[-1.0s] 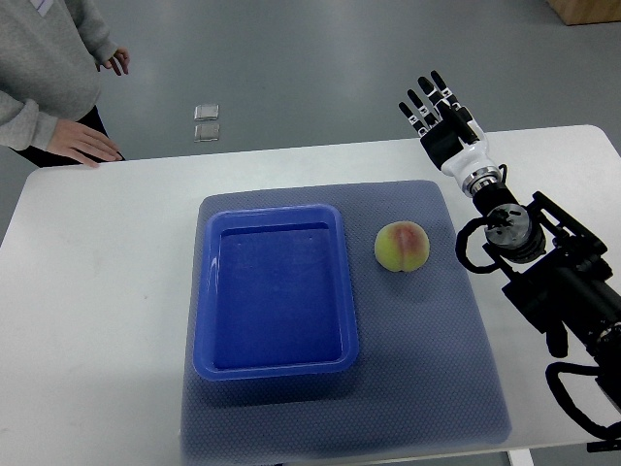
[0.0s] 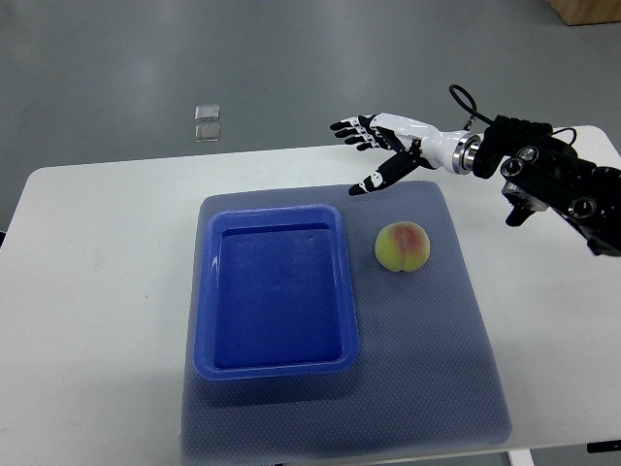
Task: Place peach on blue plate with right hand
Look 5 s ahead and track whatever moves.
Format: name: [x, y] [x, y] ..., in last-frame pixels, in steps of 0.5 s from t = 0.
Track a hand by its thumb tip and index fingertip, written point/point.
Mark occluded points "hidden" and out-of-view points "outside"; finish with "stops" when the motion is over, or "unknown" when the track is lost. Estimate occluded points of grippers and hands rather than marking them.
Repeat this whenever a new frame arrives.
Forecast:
yellow-red peach: [402, 247] [402, 247] [403, 242] [408, 217] [414, 192] [393, 192] [333, 230] [273, 268] [260, 279] stops
black and white robot right hand: [351, 191]/[332, 127] [393, 219]/[358, 165] [426, 239]/[382, 193] [426, 226]/[393, 176] [426, 213]/[405, 159] [403, 220]/[386, 165] [346, 257]/[322, 205] [289, 295]/[257, 245] [277, 303]/[241, 259] [283, 265]/[239, 216] [321, 123]/[312, 85]

